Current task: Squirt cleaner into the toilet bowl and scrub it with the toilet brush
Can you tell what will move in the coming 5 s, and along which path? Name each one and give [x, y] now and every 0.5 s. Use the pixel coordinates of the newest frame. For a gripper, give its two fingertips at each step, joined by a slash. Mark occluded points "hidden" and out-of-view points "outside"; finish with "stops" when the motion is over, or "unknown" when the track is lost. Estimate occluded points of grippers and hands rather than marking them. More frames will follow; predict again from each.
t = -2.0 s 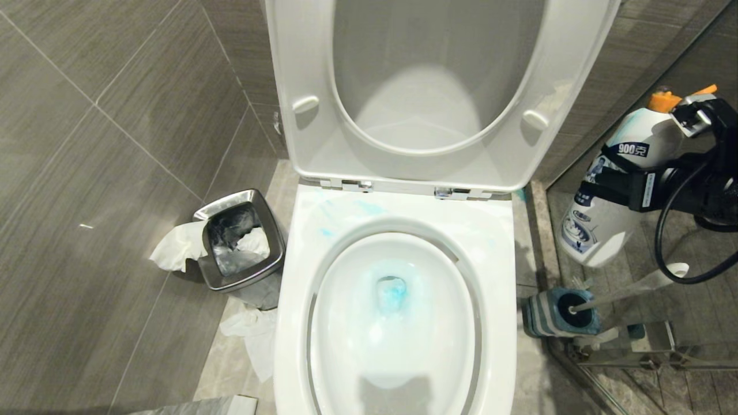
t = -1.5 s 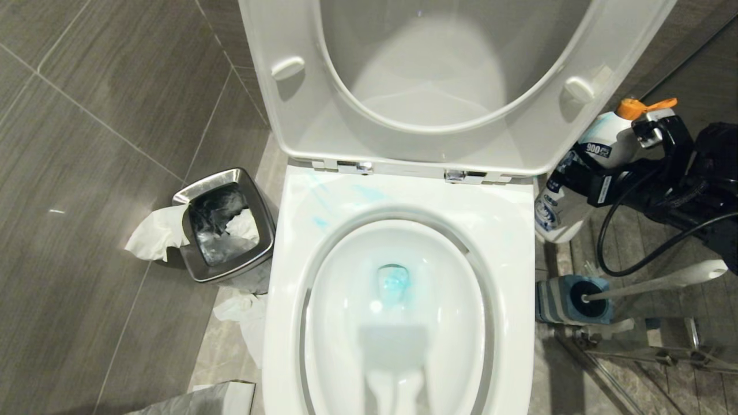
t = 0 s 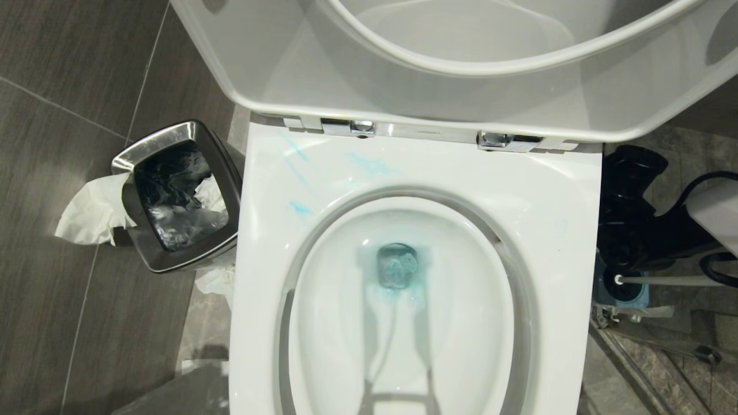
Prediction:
robot's right gripper: [519, 153]/[540, 147] [515, 152]/[536, 146] [509, 167]/[529, 161] [502, 174]/[534, 165] [500, 190]/[537, 179] [512, 211]/[554, 200] [554, 233]/[605, 225] [614, 251]/[650, 245] outside outside outside

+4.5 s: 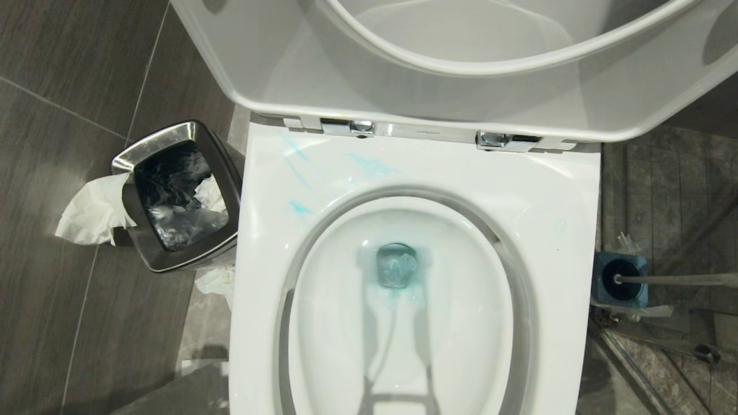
robot's right gripper: outside outside outside outside outside [732, 325]/outside [693, 337]/outside [689, 333]/outside [684, 299]/outside [658, 283]/[721, 275] [656, 261]/[721, 249]

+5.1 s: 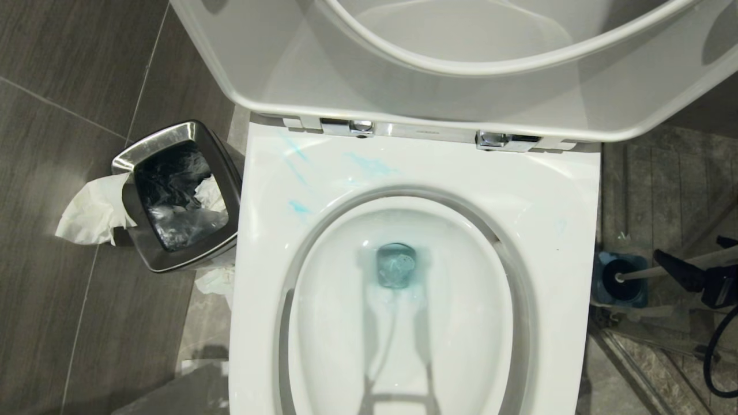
toilet brush with white handle: [666, 270] [666, 270] [666, 271] [666, 275] [666, 276] [666, 275] [668, 273] [670, 271] [673, 271] [669, 269] [674, 246]
robot's right gripper: [658, 257]/[723, 245] [662, 248]/[730, 235] [665, 254]/[736, 241] [675, 264]/outside [677, 267]/outside [689, 260]/outside [712, 253]/[721, 253] [724, 253]/[734, 252] outside outside outside

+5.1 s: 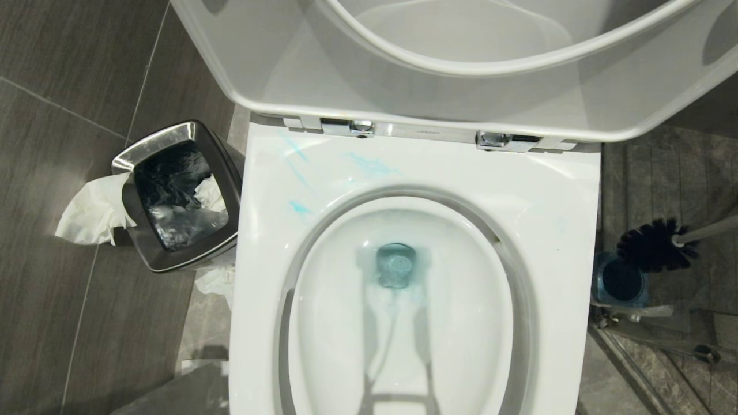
white cleaner bottle with orange cap: hidden hidden hidden hidden hidden hidden hidden hidden [515, 203] [504, 217] [498, 226]
toilet brush with white handle: [676, 240] [686, 237] [696, 234] [702, 229] [699, 221] [695, 213] [695, 209] [696, 210] [696, 218] [694, 234] [693, 232]

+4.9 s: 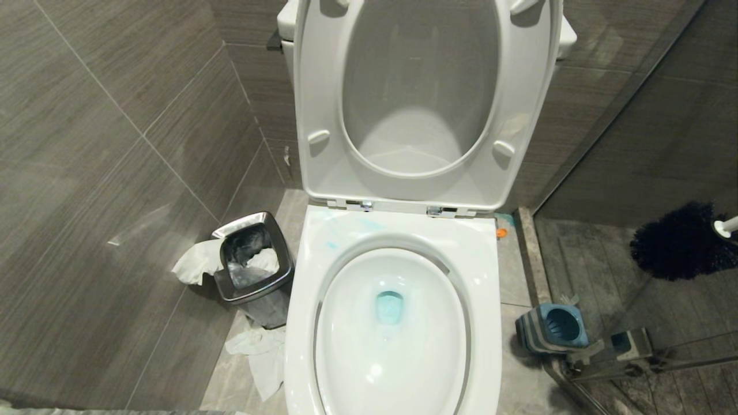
toilet brush with white handle: [694, 239] [678, 192] [626, 171] [570, 165] [489, 181] [433, 220] [406, 251] [398, 265] [405, 258] [412, 244] [393, 260]
robot's right gripper: outside outside [721, 76]/[733, 77] [594, 102]/[606, 101] [494, 149]/[505, 148] [432, 193]/[441, 193] [408, 219]/[415, 219] [405, 235]/[412, 235] [410, 216]/[418, 216] [417, 214]/[425, 213] [392, 231]/[399, 230]

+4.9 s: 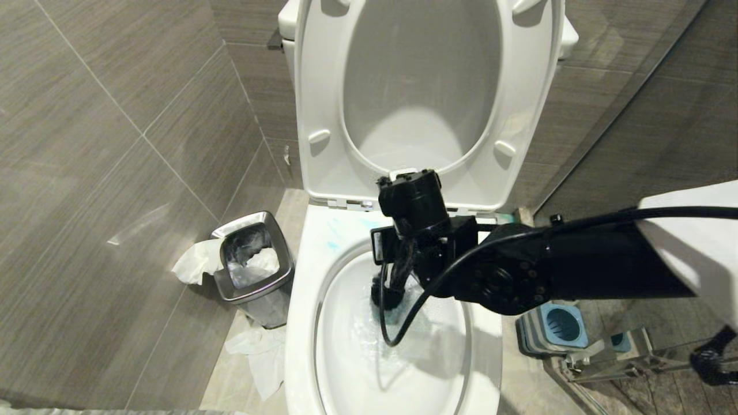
toilet brush with white handle: [394, 256] [397, 260] [409, 237] [404, 255] [395, 283] [404, 268] [408, 248] [397, 242] [366, 269] [367, 311] [449, 301]
robot's right gripper: [393, 230]/[400, 228] [394, 239]/[401, 237] [415, 203]/[424, 202] [403, 225]/[411, 223] [396, 265]/[403, 263] [398, 248]/[406, 247] [415, 226]/[423, 224] [399, 215]/[408, 214] [355, 236]/[364, 233] [358, 290]/[368, 286] [452, 285]/[462, 282]

